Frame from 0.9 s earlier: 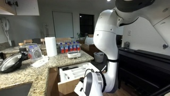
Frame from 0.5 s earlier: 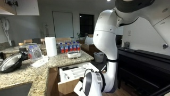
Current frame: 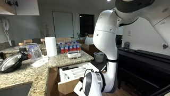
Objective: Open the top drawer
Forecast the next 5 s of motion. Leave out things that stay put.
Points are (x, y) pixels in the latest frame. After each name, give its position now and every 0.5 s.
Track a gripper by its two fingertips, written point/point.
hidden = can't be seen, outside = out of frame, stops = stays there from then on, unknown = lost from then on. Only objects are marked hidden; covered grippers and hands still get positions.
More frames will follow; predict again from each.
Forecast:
gripper: (80, 80)/(81, 91) (72, 87)/outside (71, 87)/outside (73, 77)/(73, 90) (75, 64)/(73, 75) (79, 52)/(74, 62) (84, 43)/(76, 50) (89, 38)/(80, 43) (95, 42)/(87, 44) (95, 51)/(88, 53) (89, 56)/(82, 57)

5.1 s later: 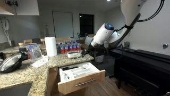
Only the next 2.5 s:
gripper: (90, 55)/(83, 57) (99, 68)/(92, 70) (99, 76)/(92, 79) (95, 75)/(88, 79) (96, 61)/(88, 64) (96, 55)/(88, 58)

